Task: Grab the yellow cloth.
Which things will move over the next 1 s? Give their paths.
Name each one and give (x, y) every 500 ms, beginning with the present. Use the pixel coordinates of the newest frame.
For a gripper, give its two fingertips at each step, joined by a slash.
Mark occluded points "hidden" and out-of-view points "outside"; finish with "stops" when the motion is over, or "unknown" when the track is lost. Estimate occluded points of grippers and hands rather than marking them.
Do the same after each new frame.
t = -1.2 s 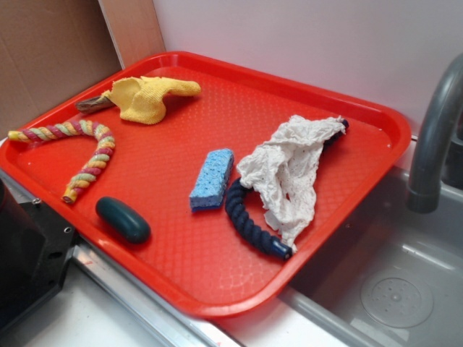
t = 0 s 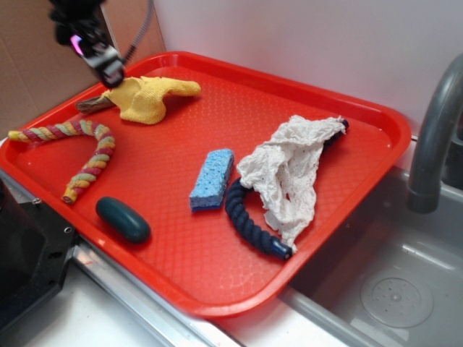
yellow cloth: (147, 97) (167, 100) (170, 106)
robot's right gripper: (95, 56)/(118, 79) (167, 89)/(185, 108) (173, 105)/(185, 121)

